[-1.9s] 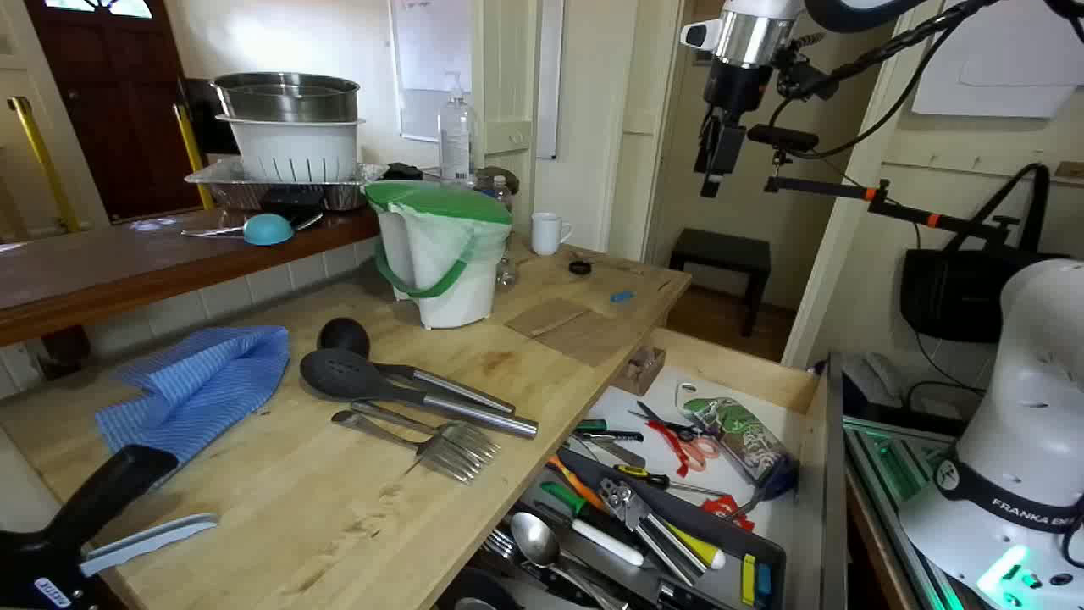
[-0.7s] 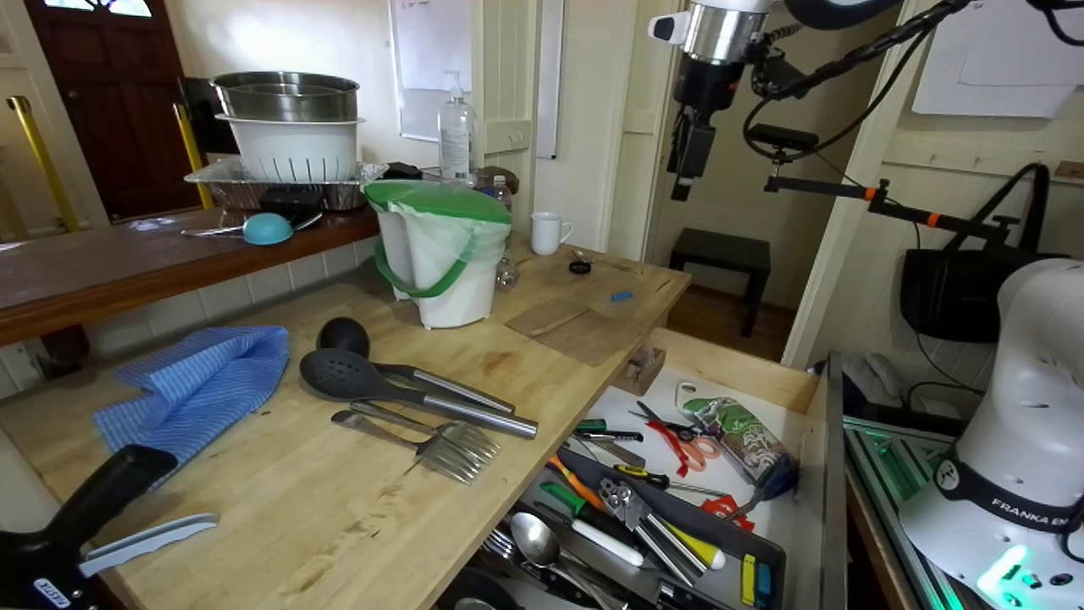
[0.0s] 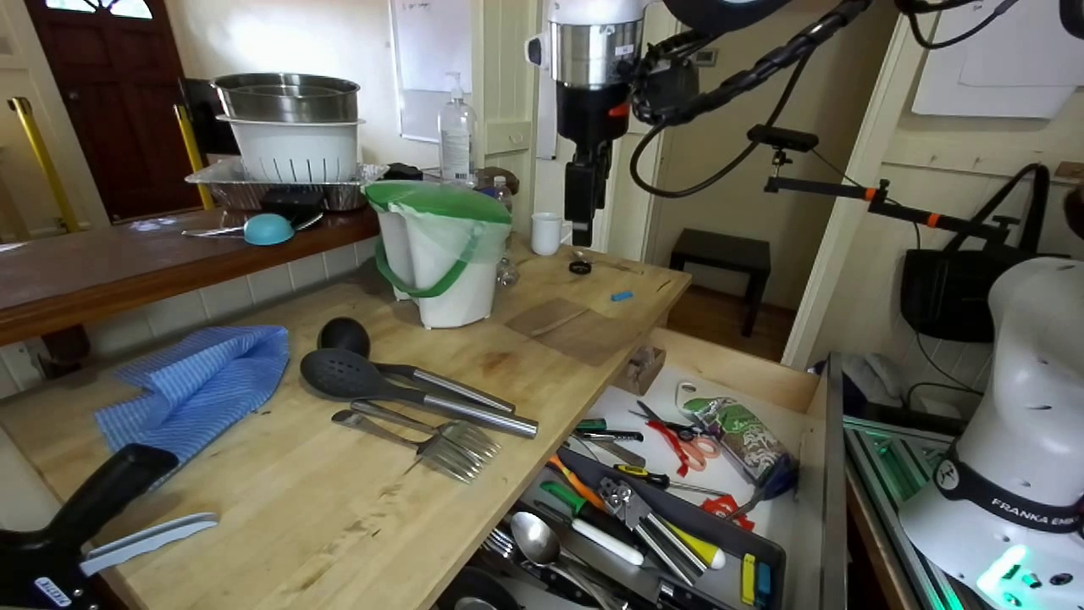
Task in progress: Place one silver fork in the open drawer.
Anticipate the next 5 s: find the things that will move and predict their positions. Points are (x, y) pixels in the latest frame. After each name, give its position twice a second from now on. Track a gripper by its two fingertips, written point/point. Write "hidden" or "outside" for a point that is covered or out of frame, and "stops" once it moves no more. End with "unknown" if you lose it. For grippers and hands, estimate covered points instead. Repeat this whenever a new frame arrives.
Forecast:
gripper: (596, 206)/(584, 242) (595, 214)/(576, 248) (555, 296)/(518, 331) (518, 348)/(473, 386) (496, 349)/(447, 381) (477, 371)/(428, 405) (460, 389)/(417, 428) (443, 395)/(401, 427) (441, 410)/(400, 444) (450, 402)/(409, 434) (444, 422)/(411, 454)

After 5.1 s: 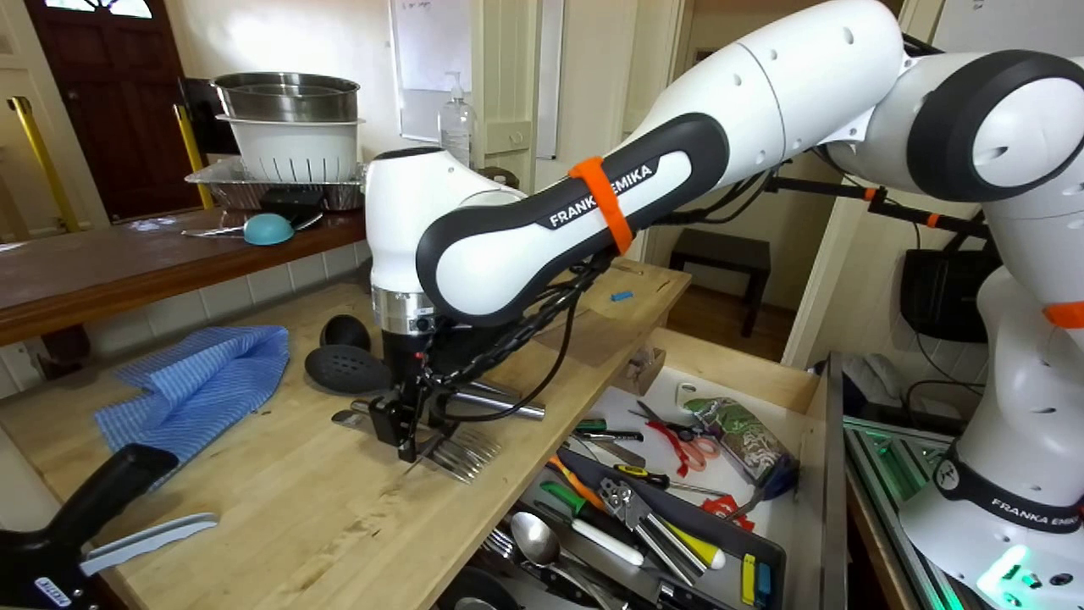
silver fork: (430, 430) (449, 421) (467, 412) (485, 405) (499, 437) (504, 447) (491, 499) (477, 528) (468, 479) (473, 474) hidden
flat-handled silver fork: (412, 446) (427, 440) (443, 435) (457, 430) stops
gripper: (438, 426)/(411, 454) (434, 432)/(429, 438) (459, 410)/(455, 416) (502, 406)/(499, 412) (522, 438)/(522, 447) (528, 439)/(529, 447) (526, 477)/(530, 487) (501, 486)/(507, 495) (487, 448)/(490, 456) (491, 449)/(494, 458) (509, 535)/(513, 544)

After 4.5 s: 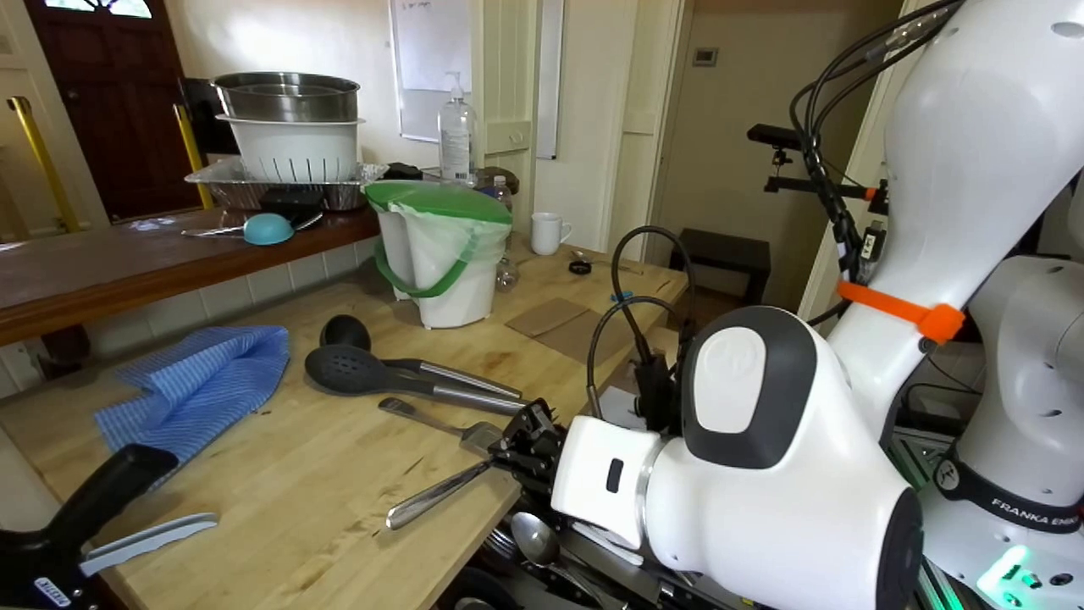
silver fork: (473, 474) hidden hidden hidden hidden (589, 600) (592, 593) (595, 586) stops
gripper: (492, 447)/(495, 455) (505, 529)/(510, 538) (575, 585)/(579, 595) (598, 593)/(601, 604) (596, 595)/(598, 605) (600, 599)/(599, 608) (592, 605)/outside (602, 601)/(599, 608) (610, 588)/(607, 594) (631, 577)/outside (715, 537)/(688, 593)

